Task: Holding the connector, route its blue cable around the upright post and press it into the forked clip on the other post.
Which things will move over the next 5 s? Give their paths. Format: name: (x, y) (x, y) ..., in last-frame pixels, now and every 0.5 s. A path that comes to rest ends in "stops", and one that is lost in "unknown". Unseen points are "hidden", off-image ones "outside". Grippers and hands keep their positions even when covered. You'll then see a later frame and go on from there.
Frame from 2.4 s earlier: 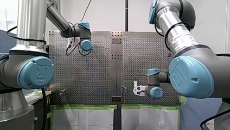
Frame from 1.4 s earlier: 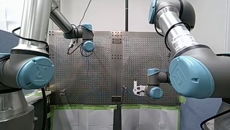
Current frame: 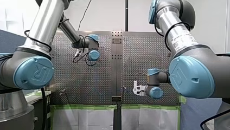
robot's left gripper: (90, 57) (93, 66) (96, 70) (95, 71) (96, 71) (90, 71) (88, 71) (84, 74) (87, 80) (91, 84) (93, 85)

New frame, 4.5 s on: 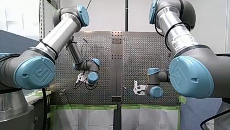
robot's left gripper: (92, 84) (93, 85) (96, 86) (100, 86) (98, 87) (98, 93) (100, 100) (107, 97) (112, 96) (111, 93) (111, 92)

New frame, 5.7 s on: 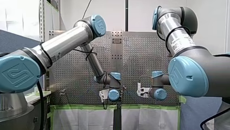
robot's left gripper: (115, 90) (119, 91) (118, 91) (120, 92) (119, 91) (120, 90) (120, 90) (122, 89) stops

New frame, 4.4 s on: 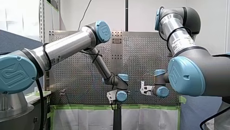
robot's left gripper: (122, 90) (122, 90) (121, 90) (121, 90) (118, 91) (120, 93) (121, 91) (123, 92) (124, 91) (124, 90) (122, 85)

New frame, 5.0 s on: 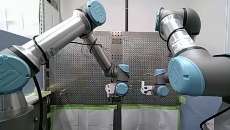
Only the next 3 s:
robot's left gripper: (122, 85) (119, 84) (115, 82) (114, 76) (112, 70) (107, 62) (104, 60)

